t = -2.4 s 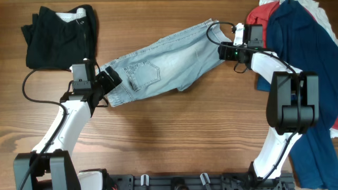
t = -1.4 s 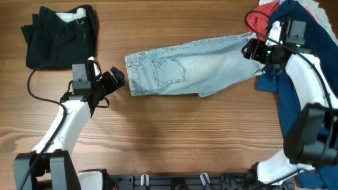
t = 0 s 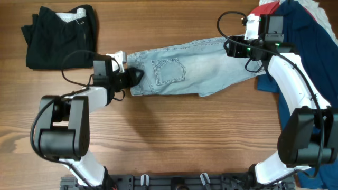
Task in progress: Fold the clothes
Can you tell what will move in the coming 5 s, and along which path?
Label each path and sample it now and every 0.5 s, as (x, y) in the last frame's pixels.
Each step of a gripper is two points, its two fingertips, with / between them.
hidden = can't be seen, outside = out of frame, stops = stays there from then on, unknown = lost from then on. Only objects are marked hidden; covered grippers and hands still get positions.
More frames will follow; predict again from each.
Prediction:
light blue denim shorts: (191, 68) (172, 70) (167, 72) (152, 73) (153, 71) (169, 68) (174, 67) (175, 66) (177, 66) (187, 63) (203, 60)
robot's left gripper: (136, 74)/(144, 73) (118, 79)/(119, 79) (109, 78)/(109, 77) (99, 79)/(100, 78) (99, 56)/(100, 55) (158, 52)/(159, 52) (163, 45)/(186, 45) (137, 51)/(160, 46) (130, 55)/(152, 49) (122, 54)/(145, 48) (115, 58)/(138, 50)
robot's right gripper: (225, 45)/(241, 45) (220, 41)/(234, 41) (211, 53)/(212, 53) (210, 57)/(210, 57) (206, 58)/(207, 58) (207, 57)/(207, 57) (208, 57)/(208, 57) (199, 55)/(209, 54) (194, 65)/(195, 65) (187, 39)/(188, 39) (223, 39)/(223, 39)

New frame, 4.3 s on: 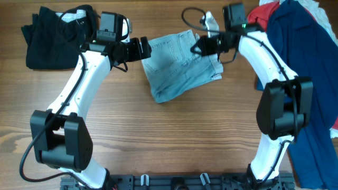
light blue denim shorts: (180, 65) (197, 61) (207, 60) (210, 61) (183, 68) (140, 77) (139, 78) (138, 78) (132, 61) (127, 52) (126, 51)
robot's left gripper: (128, 54)/(151, 49) (115, 58)/(138, 50) (115, 58)/(138, 50) (115, 58)/(137, 50) (113, 58)/(136, 50) (112, 61)/(134, 53) (151, 77)/(175, 80) (134, 97)/(156, 100) (117, 86)/(140, 90) (123, 66)/(147, 71) (144, 49)/(167, 56)
robot's right gripper: (191, 47)/(192, 47) (200, 40)/(201, 40) (226, 53)/(245, 55) (229, 50)/(250, 52) (210, 54)/(225, 56) (173, 45)/(190, 46) (218, 32)/(235, 39) stops

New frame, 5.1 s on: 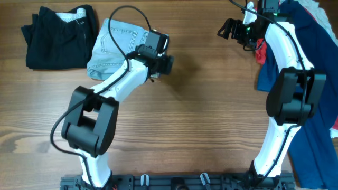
light blue denim shorts: (126, 51) (125, 51) (124, 50) (129, 39) (100, 28) (62, 23) (41, 21) (26, 27) (31, 32) (41, 33) (49, 35)
robot's left gripper: (145, 54)/(168, 62) (144, 63)/(164, 71) (150, 64)/(151, 64) (143, 43)/(145, 43) (101, 13)/(103, 13) (40, 1)/(43, 1) outside (12, 2)/(14, 2) (16, 10)/(19, 10) (24, 14)/(26, 14) (91, 38)/(116, 41)
robot's right gripper: (218, 34)/(237, 40) (215, 34)/(234, 40) (215, 33)/(234, 40) (215, 33)/(234, 40) (215, 34)/(234, 41) (215, 35)/(234, 41) (212, 35)/(230, 41) (212, 35)/(230, 41) (210, 36)/(229, 41) (210, 36)/(229, 42) (207, 36)/(225, 42)

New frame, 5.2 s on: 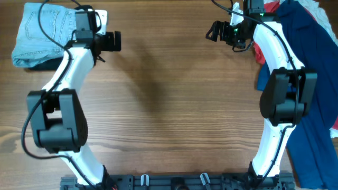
robot's left gripper: (94, 35)/(118, 36) (38, 7)/(66, 2) (62, 30)/(84, 26) outside (56, 15)/(86, 13) (60, 24)/(89, 22) stops
robot's right gripper: (207, 36)/(225, 42) (207, 37)/(226, 42) (207, 37)/(226, 42) (224, 0)/outside outside/(254, 22) (236, 6)/(266, 5) (230, 63)/(260, 51) (222, 101)/(250, 88) (222, 105)/(250, 92) (221, 107)/(248, 94) (221, 107)/(248, 94)

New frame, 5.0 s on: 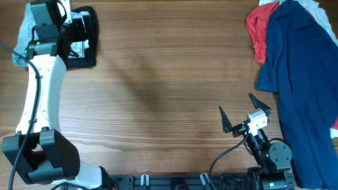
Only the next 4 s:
robot's left gripper: (60, 24)/(89, 22) (63, 31)/(92, 29) (68, 54)/(98, 54) (84, 93)/(112, 94) (84, 98)/(112, 99) (77, 102)/(105, 99) stops

